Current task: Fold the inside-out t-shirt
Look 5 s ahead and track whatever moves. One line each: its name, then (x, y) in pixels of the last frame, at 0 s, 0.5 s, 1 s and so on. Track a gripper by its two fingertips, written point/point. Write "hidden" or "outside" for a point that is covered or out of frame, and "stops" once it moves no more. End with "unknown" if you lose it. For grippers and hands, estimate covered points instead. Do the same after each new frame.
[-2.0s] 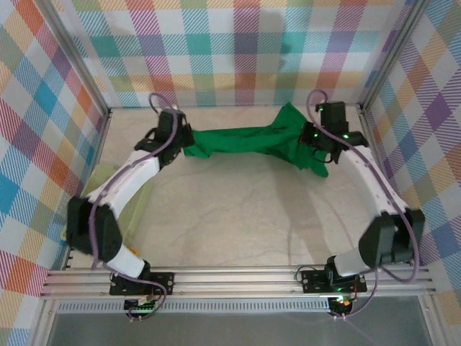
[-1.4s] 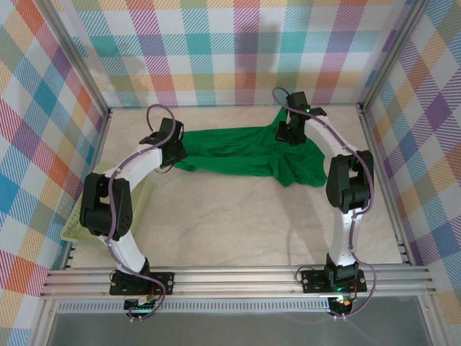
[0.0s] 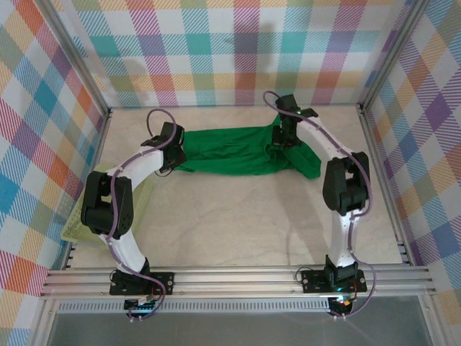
robot's right gripper: (282, 143)/(283, 143) (278, 144)/(288, 144) (278, 149)/(287, 149) (274, 152)/(283, 153) (276, 145)/(285, 150) (274, 146)/(280, 151) (279, 147)/(285, 150) (277, 148)/(283, 153) (276, 149)/(282, 153) (275, 152)/(280, 156) (281, 151)/(282, 152)

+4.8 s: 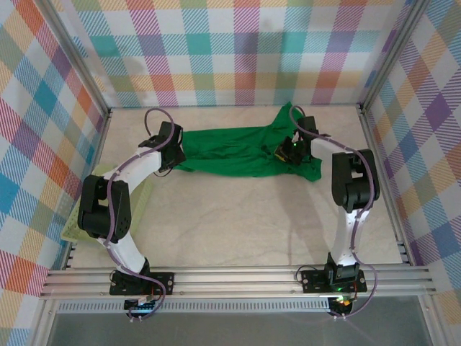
green t-shirt: (260, 148) (259, 149) (258, 150) (258, 151) (260, 150) (258, 130) (260, 134) (258, 113) (258, 131) (262, 136) (262, 96)
robot's left gripper: (171, 160)/(171, 160) (167, 164)/(167, 164) (164, 166)/(164, 166) (164, 166)/(164, 166) (164, 165)/(164, 165) (170, 115)/(170, 115) (176, 156)/(176, 156) (162, 57)/(162, 57) (172, 137)/(173, 137) (177, 137)/(177, 137) (161, 49)/(161, 49)
robot's right gripper: (276, 154)/(278, 156) (296, 156)/(297, 157) (295, 172)/(301, 176) (300, 175)/(303, 177) (315, 169)/(315, 169) (349, 104)/(349, 104) (323, 156)/(324, 156) (351, 47)/(352, 47) (343, 136)/(343, 136) (334, 128)/(334, 129) (352, 36)/(352, 37)

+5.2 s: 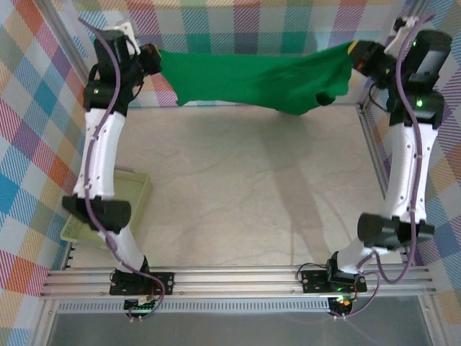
green t-shirt: (261, 77) (252, 140) (249, 166) (251, 173) (253, 169) (252, 167) (251, 167) (251, 167) (250, 165) stops
robot's left gripper: (154, 51)/(154, 51) (181, 169)/(181, 169) (170, 209)/(170, 209) (178, 208)/(178, 208) (177, 183)/(177, 183) (173, 179)/(174, 179) (162, 183)/(175, 180) (189, 193)/(201, 191) (184, 193)/(194, 190) (181, 192)/(189, 188) (178, 191)/(186, 187)
robot's right gripper: (353, 46)/(353, 47) (320, 160)/(320, 160) (331, 204)/(332, 204) (332, 208)/(332, 209) (327, 176)/(327, 177) (312, 156)/(314, 157) (309, 155)/(322, 163) (309, 186)/(322, 192) (315, 189)/(322, 193) (316, 198)/(316, 198) (328, 189)/(329, 190)

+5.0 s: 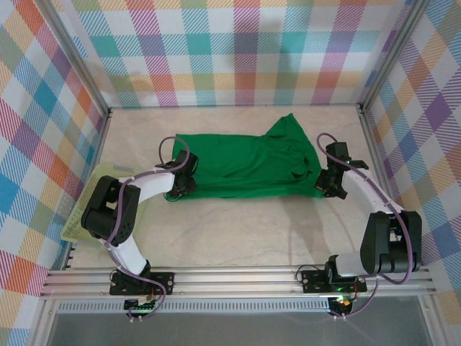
green t-shirt: (248, 162) (246, 165) (245, 165) (243, 166) (243, 166) (242, 166) (242, 165) (242, 166) (242, 167) (247, 171) (259, 182)
robot's left gripper: (178, 191)/(186, 187) (176, 190)/(183, 186) (176, 190)/(183, 187) (172, 190)/(179, 187) (172, 190)/(179, 187) (172, 190)/(179, 187) (171, 190)/(178, 187) (171, 193)/(180, 189) (182, 178)/(194, 173) (190, 195)/(203, 191) (197, 200)/(212, 196)
robot's right gripper: (328, 190)/(329, 190) (311, 189)/(323, 195) (306, 204)/(315, 208) (321, 196)/(326, 198) (299, 207)/(309, 211) (306, 207)/(306, 207) (319, 202)/(319, 202) (318, 195)/(330, 199) (287, 167)/(300, 172) (302, 188)/(313, 196) (320, 177)/(332, 186)

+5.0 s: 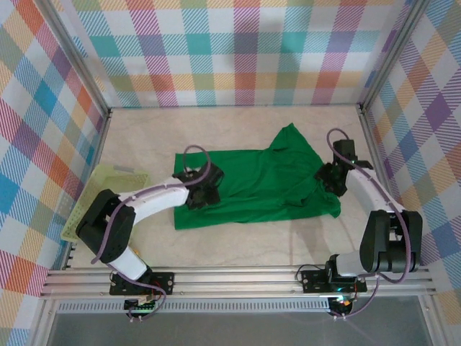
green t-shirt: (259, 182) (259, 182) (259, 182) (259, 182) (259, 182) (259, 182) (259, 182) (259, 181) (258, 187) (259, 195) (259, 196)
robot's left gripper: (197, 201)/(212, 197) (171, 161)/(186, 154) (175, 156)/(187, 150) (179, 154)/(184, 152) (180, 154)/(183, 153) (181, 155)/(182, 155) (180, 159)/(180, 159) (174, 152)/(174, 152) (175, 165)/(175, 165) (175, 183)/(175, 183) (174, 200)/(178, 198)
robot's right gripper: (320, 178)/(332, 187) (298, 137)/(312, 145) (290, 128)/(304, 134) (287, 119)/(300, 122) (288, 122)/(298, 124) (290, 128)/(293, 129) (294, 124)/(295, 125) (305, 113)/(306, 113) (314, 142)/(314, 142) (330, 173)/(331, 173) (327, 192)/(335, 198)

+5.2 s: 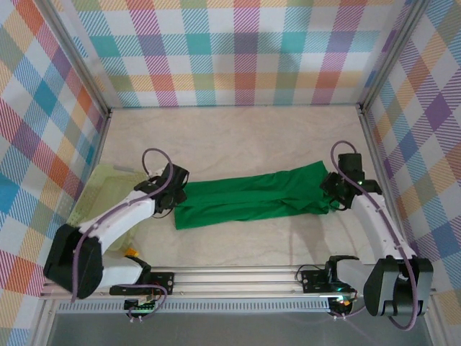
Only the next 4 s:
robot's left gripper: (166, 199)/(178, 194) (181, 191)/(195, 186) (167, 206)/(181, 198) (185, 184)/(200, 177) (183, 194)/(198, 187) (180, 187)/(194, 181) stops
robot's right gripper: (328, 184)/(340, 193) (302, 169)/(313, 177) (319, 179)/(327, 187) (309, 169)/(318, 176) (310, 165)/(319, 172) (322, 168)/(330, 173) (324, 172)/(324, 172) (325, 160)/(327, 162) (318, 169)/(325, 173)

